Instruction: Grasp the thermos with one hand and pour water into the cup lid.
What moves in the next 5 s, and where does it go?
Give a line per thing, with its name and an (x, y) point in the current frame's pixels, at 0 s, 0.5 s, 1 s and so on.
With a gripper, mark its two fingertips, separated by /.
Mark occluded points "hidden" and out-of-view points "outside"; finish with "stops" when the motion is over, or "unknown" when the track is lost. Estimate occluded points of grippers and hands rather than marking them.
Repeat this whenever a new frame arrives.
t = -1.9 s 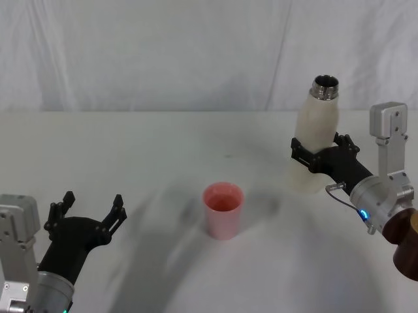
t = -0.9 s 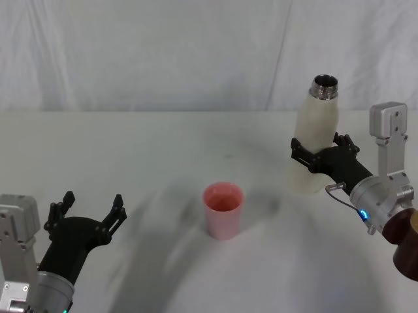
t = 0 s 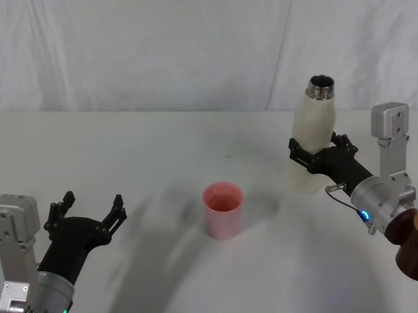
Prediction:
robot's right gripper: (291, 138)/(325, 130) (294, 138)/(329, 130) (298, 139)/(333, 130) (301, 140)/(336, 132) (304, 142)/(340, 134) (306, 144)/(342, 135) (307, 145)/(343, 136) (309, 147)/(345, 137) (312, 148)/(348, 139) (314, 144)/(350, 133) (319, 142)/(358, 130)

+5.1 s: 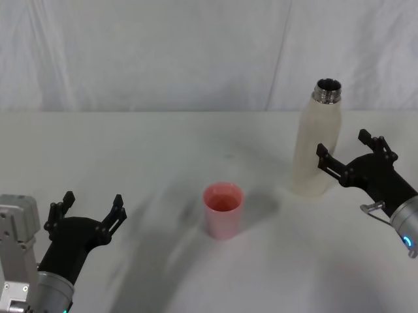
robot's right gripper: (319, 144)/(359, 132) (318, 150)/(358, 138) (313, 161)/(353, 147) (316, 168)/(357, 156) (319, 166)/(360, 155) (310, 169)/(350, 157) (304, 177)/(342, 163) (299, 176)/(337, 162) stops

